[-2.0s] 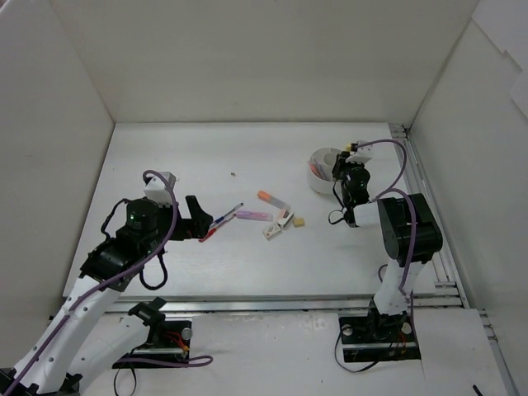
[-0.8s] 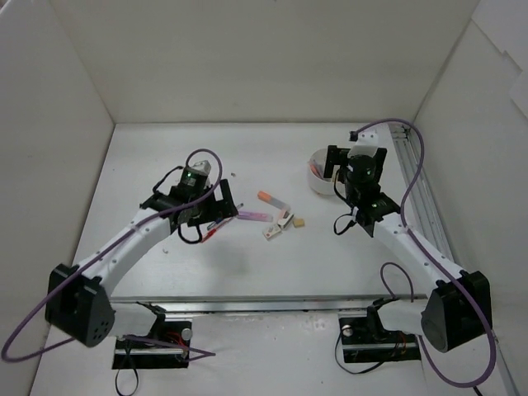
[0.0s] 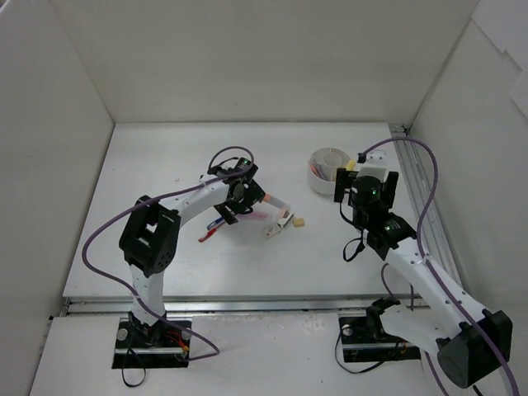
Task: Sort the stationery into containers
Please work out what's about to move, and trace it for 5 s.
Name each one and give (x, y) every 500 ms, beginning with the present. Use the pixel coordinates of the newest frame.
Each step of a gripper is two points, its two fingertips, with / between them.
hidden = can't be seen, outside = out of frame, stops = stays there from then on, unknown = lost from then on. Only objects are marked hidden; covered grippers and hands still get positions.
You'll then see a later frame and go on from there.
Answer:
purple highlighter: (254, 215) (254, 215) (253, 216) (259, 213) (271, 215) (274, 225) (278, 224) (289, 217) hidden hidden (350, 170)
robot's left gripper: (240, 220)/(260, 203) (242, 223)/(256, 209) (249, 215)/(251, 213) (255, 206)/(258, 205) (277, 220)/(279, 222) (278, 221)/(280, 224) (280, 217)/(282, 220) (275, 210)/(286, 222) (228, 217)/(253, 232) (210, 223)/(237, 233) (210, 224)/(237, 234)
robot's right gripper: (344, 184)/(376, 187) (335, 186)/(366, 186) (323, 193)/(353, 187) (315, 194)/(344, 187) (298, 205)/(319, 196) (282, 208)/(296, 205) (279, 210)/(285, 209) (281, 211)/(283, 210) (355, 171)/(359, 172) (356, 159)/(360, 160) (347, 157)/(351, 158)

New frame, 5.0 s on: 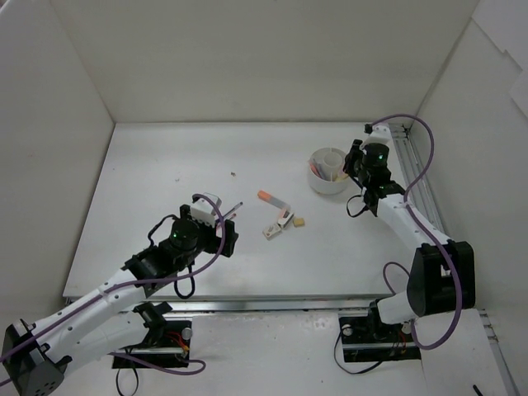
yellow highlighter: (345, 172) hidden hidden (346, 171) (346, 171) (346, 171) (346, 171) hidden (345, 169) (341, 162) (342, 157)
orange-capped highlighter: (274, 200) (274, 200) (274, 200) (273, 201) (270, 198) (267, 186) (299, 154) (331, 150) (341, 155) (337, 167) (338, 164)
robot's left gripper: (210, 224)/(237, 234) (207, 225)/(235, 234) (197, 227)/(225, 234) (188, 239)/(216, 242) (187, 240)/(216, 243) (187, 241)/(215, 244) (188, 241)/(216, 245) (192, 240)/(220, 243) stops
robot's right gripper: (347, 157)/(351, 158) (334, 164)/(355, 166) (277, 180)/(298, 163) (257, 203)/(273, 186) (260, 200)/(265, 195) (258, 186)/(261, 183) (291, 144)/(295, 142) (333, 142)/(337, 141) (336, 146)/(341, 145) (330, 163)/(337, 162) (327, 154)/(352, 150)

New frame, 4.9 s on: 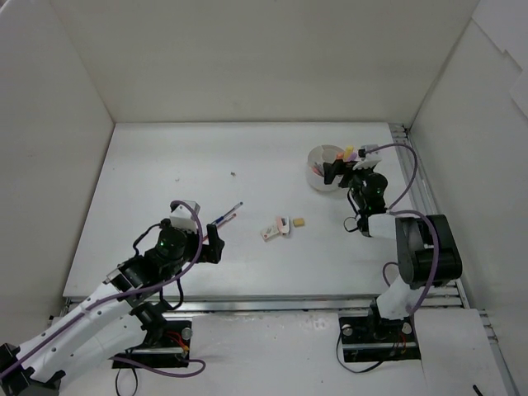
yellow highlighter: (343, 159) (338, 152) hidden (332, 149) (332, 149) (332, 149) (332, 149) (332, 149) (332, 149) hidden hidden
purple highlighter: (347, 163) hidden hidden (338, 151) stops
red pen: (217, 228) (217, 228) (217, 228) (217, 228) (229, 233) (241, 232) (249, 239) (255, 247) (265, 239) (290, 201) (315, 162)
robot's left gripper: (195, 238)/(223, 242) (193, 237)/(222, 240) (194, 238)/(221, 238) (201, 237)/(224, 239) (225, 241)/(231, 242) (237, 248)/(239, 248) (245, 243)/(246, 243) (252, 254)/(253, 254) (254, 251)/(255, 251) (234, 231)/(256, 240) (181, 223)/(209, 216)
robot's right gripper: (325, 163)/(348, 161) (317, 143)/(347, 135) (301, 181)/(329, 171) (306, 189)/(333, 179) (306, 191)/(334, 181) (305, 199)/(332, 188) (276, 238)/(287, 208) (260, 255)/(261, 224) (254, 253)/(254, 252) (259, 228)/(260, 227) (314, 160)/(316, 160)

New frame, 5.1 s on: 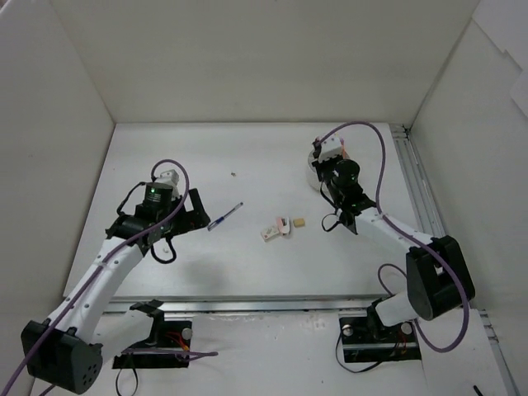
blue pen: (225, 216) (225, 216) (225, 216) (225, 216) (229, 217) (239, 212) (247, 227) (254, 252) (256, 253) hidden (300, 181)
robot's left gripper: (182, 227)/(209, 219) (190, 220)/(216, 215) (197, 220)/(222, 218) (208, 223)/(231, 225) (225, 221)/(230, 221) (236, 220)/(237, 220) (249, 228)/(249, 228) (257, 256)/(257, 256) (258, 257)/(258, 257) (242, 250)/(265, 253) (199, 202)/(225, 200)
robot's right gripper: (318, 154)/(319, 154) (318, 148)/(319, 148) (310, 151)/(323, 147) (312, 146)/(337, 138) (316, 160)/(342, 151) (300, 195)/(324, 178) (273, 251)/(278, 220) (266, 259)/(267, 228) (256, 254)/(255, 247) (257, 249)/(257, 248) (295, 185)/(296, 184)

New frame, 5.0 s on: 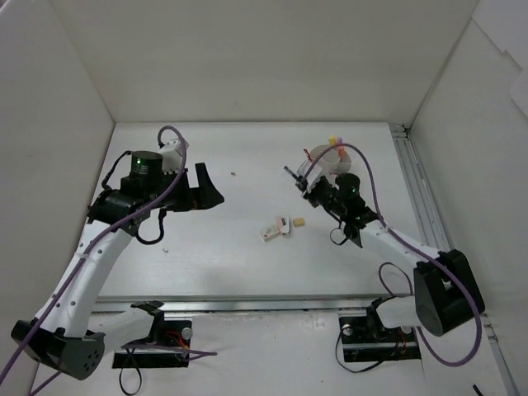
blue pen: (300, 181) (315, 151) (317, 149) (316, 154) (316, 156) (315, 157) (312, 156) (298, 166) (281, 171) stops
robot's left gripper: (199, 202)/(225, 200) (191, 211)/(218, 205) (194, 210)/(221, 205) (191, 209)/(218, 203) (190, 210)/(218, 205) (189, 212)/(217, 207) (189, 212)/(216, 207) (189, 212)/(216, 207) (187, 213)/(214, 207) (176, 218)/(203, 211) (175, 218)/(202, 211)
robot's right gripper: (295, 185)/(296, 184) (310, 152)/(310, 152) (310, 148)/(311, 147) (308, 151)/(310, 150) (310, 161)/(312, 159) (314, 160)/(316, 159) (319, 166)/(322, 165) (313, 148)/(319, 145) (270, 159)/(284, 137) (255, 167)/(270, 151) (268, 175)/(280, 165)

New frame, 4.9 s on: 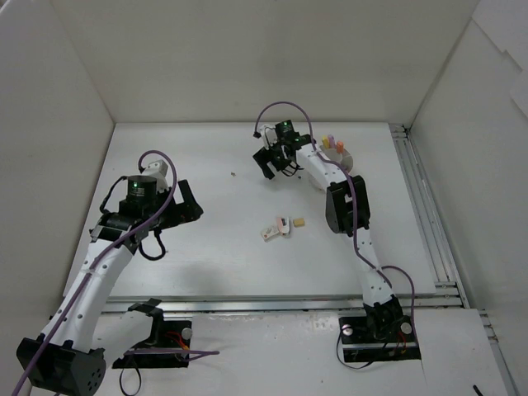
blue pen: (281, 171) (268, 180) (299, 146) (314, 145) (315, 156) (318, 165) hidden hidden hidden (318, 166) (318, 166)
robot's left gripper: (175, 218)/(202, 211) (175, 220)/(203, 213) (172, 224)/(199, 217) (173, 225)/(200, 218) (174, 226)/(201, 218) (173, 225)/(200, 217) (172, 228)/(199, 220) (176, 234)/(202, 226) (175, 233)/(201, 225) (174, 233)/(201, 225) (182, 233)/(208, 227)
robot's right gripper: (264, 175)/(278, 162) (266, 179)/(266, 179) (275, 156)/(275, 155) (312, 144)/(312, 144) (312, 156)/(312, 155) (316, 166)/(321, 157) (273, 176)/(290, 153) (308, 223)/(335, 218) (299, 228)/(325, 226) (290, 222)/(308, 220) (298, 222)/(303, 221)

